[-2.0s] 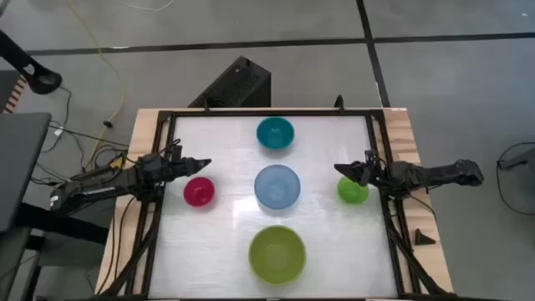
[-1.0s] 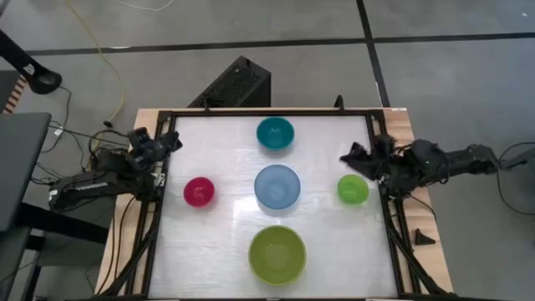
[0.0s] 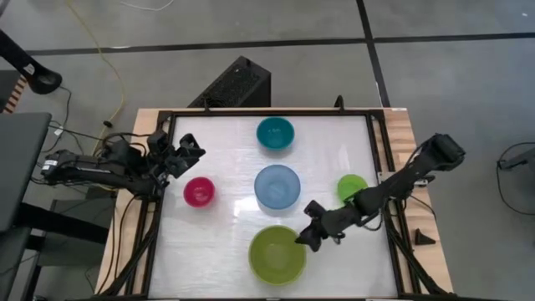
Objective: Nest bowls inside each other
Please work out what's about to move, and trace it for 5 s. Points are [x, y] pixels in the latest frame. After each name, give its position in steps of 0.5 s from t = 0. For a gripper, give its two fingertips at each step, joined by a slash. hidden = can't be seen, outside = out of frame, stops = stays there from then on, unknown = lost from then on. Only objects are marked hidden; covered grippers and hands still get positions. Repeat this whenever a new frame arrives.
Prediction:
large olive green bowl: [278, 255] [279, 254] [274, 260] [278, 258] [278, 239] [278, 229] [278, 229] [278, 230] [278, 232] [278, 237] [278, 243]
light blue bowl: [278, 187] [278, 187] [278, 187] [278, 187] [278, 187] [278, 183] [279, 182] [279, 181] [280, 189] [280, 212] [281, 234]
robot's right gripper: [295, 242]/[300, 236] [294, 247]/[300, 241] [292, 246]/[298, 241] [292, 245]/[294, 244] [291, 226]/[293, 225] [295, 219]/[300, 215] [296, 204]/[304, 201] [293, 180]/[302, 180] [290, 181]/[291, 181] [282, 181]/[282, 180] [289, 223]/[290, 222]

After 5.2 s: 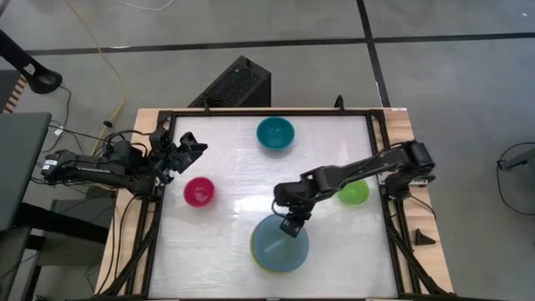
large olive green bowl: [278, 245] [278, 247] [278, 247] [278, 247] [278, 247] [278, 247] [278, 247] [278, 247] [278, 247] [279, 242] [281, 229]
light blue bowl: [281, 243] [279, 246] [278, 246] [278, 247] [278, 247] [278, 247] [278, 247] [278, 247] [278, 247] [279, 242] [281, 229]
teal bowl: [275, 133] [275, 133] [275, 133] [275, 133] [275, 133] [277, 134] [279, 134] [277, 154] [273, 193] [275, 234] [281, 227]
robot's left gripper: [206, 146]/[201, 151] [206, 146]/[201, 152] [206, 148]/[201, 154] [211, 156]/[207, 161] [222, 170]/[220, 175] [222, 169]/[220, 174] [222, 165]/[221, 169] [221, 160]/[220, 165] [221, 159]/[220, 164] [221, 159]/[220, 164] [221, 163]/[220, 168]
robot's right gripper: [289, 229]/[290, 227] [290, 231]/[291, 228] [287, 233]/[293, 225] [282, 204]/[289, 196] [264, 166]/[269, 156] [270, 155]/[273, 146] [275, 150]/[277, 146] [272, 158]/[272, 156] [276, 208]/[276, 206] [276, 257]/[276, 255] [276, 245]/[276, 243]

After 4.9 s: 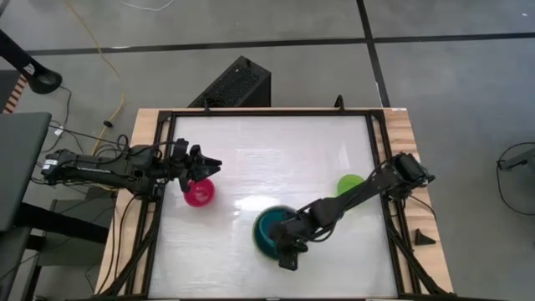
large olive green bowl: [279, 233] [287, 213] [284, 220] stops
light blue bowl: [279, 233] [287, 214] [284, 220] stops
teal bowl: [279, 231] [287, 212] [283, 219] stops
small lime green bowl: [353, 190] [353, 190] [353, 190] [353, 190] [353, 190] [352, 190] [352, 190] [324, 184] [299, 186] [282, 211] [284, 215]
robot's left gripper: [221, 162]/[220, 167] [221, 164]/[220, 169] [222, 171]/[220, 176] [221, 181]/[221, 186] [221, 181]/[221, 186] [221, 181]/[221, 186] [221, 179]/[221, 184] [222, 173]/[222, 178] [226, 170]/[227, 173] [235, 168]/[236, 171] [235, 165]/[235, 168]
robot's right gripper: [276, 251]/[276, 249] [281, 233]/[282, 230] [271, 241]/[276, 227] [313, 215]/[320, 202] [339, 212]/[346, 203] [339, 202]/[347, 196] [336, 202]/[343, 198] [316, 195]/[317, 194] [301, 199]/[301, 198] [282, 228]/[282, 227] [281, 233]/[282, 232]

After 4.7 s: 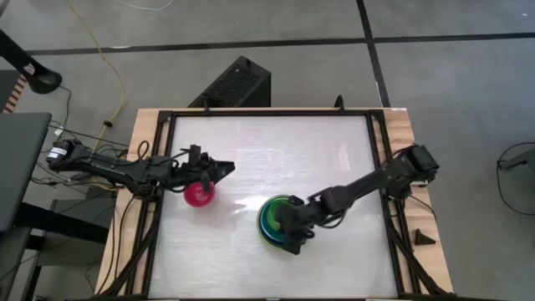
small pink bowl: [199, 192] [199, 192] [199, 192] [200, 192] [205, 192] [243, 199] [277, 207] [281, 213] [283, 217] stops
robot's left gripper: [234, 163]/[235, 166] [235, 169]/[236, 172] [228, 197]/[229, 202] [209, 197]/[213, 203] [212, 201]/[216, 206] [249, 208]/[249, 208] [279, 217]/[279, 217] [293, 227]/[293, 227] [291, 228]/[292, 229] [301, 222]/[306, 234] [287, 181]/[294, 196]
robot's right gripper: [278, 232]/[278, 231] [281, 236]/[282, 233] [272, 226]/[278, 212] [298, 182]/[307, 170] [311, 181]/[320, 169] [329, 182]/[340, 169] [348, 185]/[359, 175] [350, 197]/[357, 188] [355, 205]/[360, 195] [355, 205]/[360, 195] [370, 203]/[366, 188]

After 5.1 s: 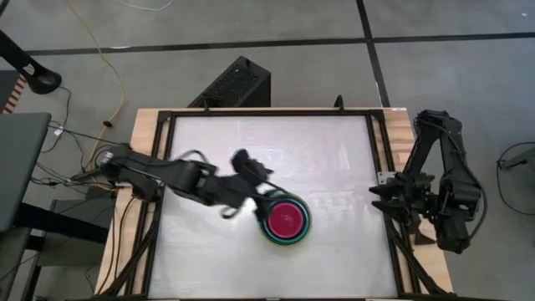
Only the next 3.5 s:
robot's left gripper: [277, 173]/[284, 188] [230, 160]/[234, 172] [211, 159]/[214, 166] [206, 160]/[211, 167] [199, 153]/[207, 158] [204, 157]/[210, 162] stops
robot's right gripper: [370, 202]/[366, 188] [362, 197]/[359, 187] [350, 190]/[352, 180] [349, 186]/[353, 173] [347, 182]/[351, 172] [345, 178]/[351, 168] [344, 189]/[351, 182] [345, 191]/[352, 184]

